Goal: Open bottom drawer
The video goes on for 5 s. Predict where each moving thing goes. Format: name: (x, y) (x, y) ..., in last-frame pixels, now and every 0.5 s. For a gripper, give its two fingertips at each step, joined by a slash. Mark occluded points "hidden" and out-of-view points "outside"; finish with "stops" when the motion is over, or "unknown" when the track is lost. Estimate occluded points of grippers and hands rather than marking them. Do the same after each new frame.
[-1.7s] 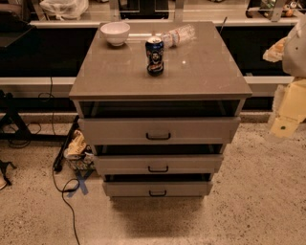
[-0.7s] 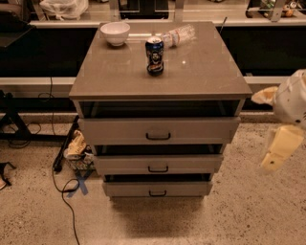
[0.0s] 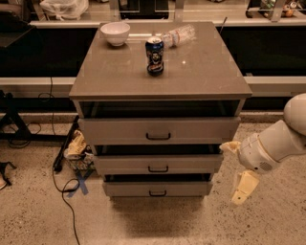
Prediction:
robot gripper with yellow fingers: (220, 147)/(235, 204) (220, 150)/(233, 206) (217, 162)/(225, 216) (211, 175)/(215, 226) (203, 181)/(205, 230) (199, 183)/(203, 231) (193, 182)/(200, 228) (192, 183)/(198, 229) (189, 185)/(197, 229) (186, 186)/(194, 227) (183, 184)/(191, 225)

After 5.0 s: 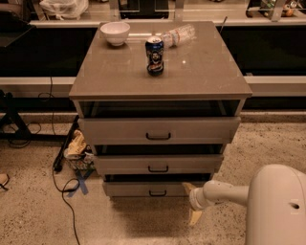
gray drawer with black handle: (157, 184) (157, 184) (157, 184) (157, 184) (157, 185) (157, 186) (157, 187) (157, 189) (157, 192) stops
robot gripper with yellow fingers: (183, 184)/(191, 225) (183, 182)/(189, 220) (183, 181)/(187, 214) (184, 179)/(185, 207) (184, 180)/(185, 201) (184, 182)/(185, 197) (184, 184)/(185, 197) (185, 187)/(185, 200) (185, 192)/(186, 205) (186, 193)/(186, 206) (186, 195)/(186, 210)

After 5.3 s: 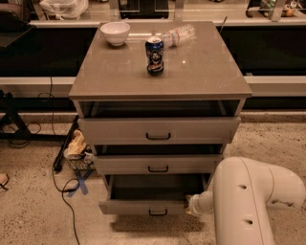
gray drawer with black handle: (157, 194) (157, 195) (157, 196) (157, 196) (157, 196) (157, 196) (157, 196) (157, 200) (157, 205) stops
robot gripper with yellow fingers: (186, 197)/(186, 212) (187, 196)/(186, 221) (187, 188)/(188, 229) (188, 188)/(190, 229) (188, 188)/(193, 229) (189, 191)/(193, 226) (190, 199)/(191, 219) (193, 207)/(193, 221) (195, 216)/(195, 232) (195, 217)/(195, 233) (195, 218)/(195, 234)

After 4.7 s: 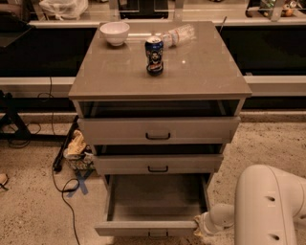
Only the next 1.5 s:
robot gripper with yellow fingers: (195, 218)/(195, 234) (195, 219)/(195, 234) (196, 219)/(196, 238) (197, 219)/(198, 243)

